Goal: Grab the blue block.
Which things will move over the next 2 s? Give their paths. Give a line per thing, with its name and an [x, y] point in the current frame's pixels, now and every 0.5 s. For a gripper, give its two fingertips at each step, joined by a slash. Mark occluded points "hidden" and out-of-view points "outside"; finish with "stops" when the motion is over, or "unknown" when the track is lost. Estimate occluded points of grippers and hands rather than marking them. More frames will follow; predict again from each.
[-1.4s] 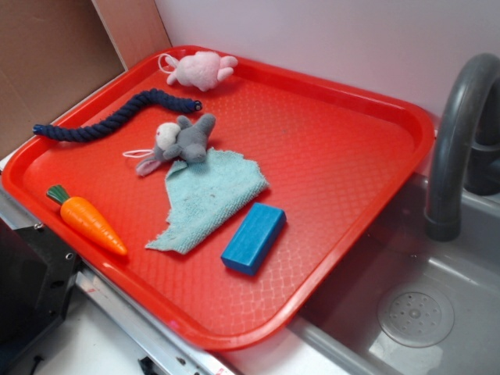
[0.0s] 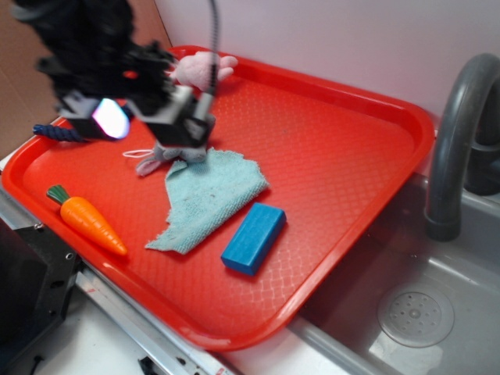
blue block: [254, 238] [254, 238] [239, 226] [201, 194] [163, 162]
robot's right gripper: [133, 126]/[197, 127] [211, 197]/[276, 209] [249, 231]/[305, 246] [256, 236]/[300, 250] [177, 147]/[218, 161]

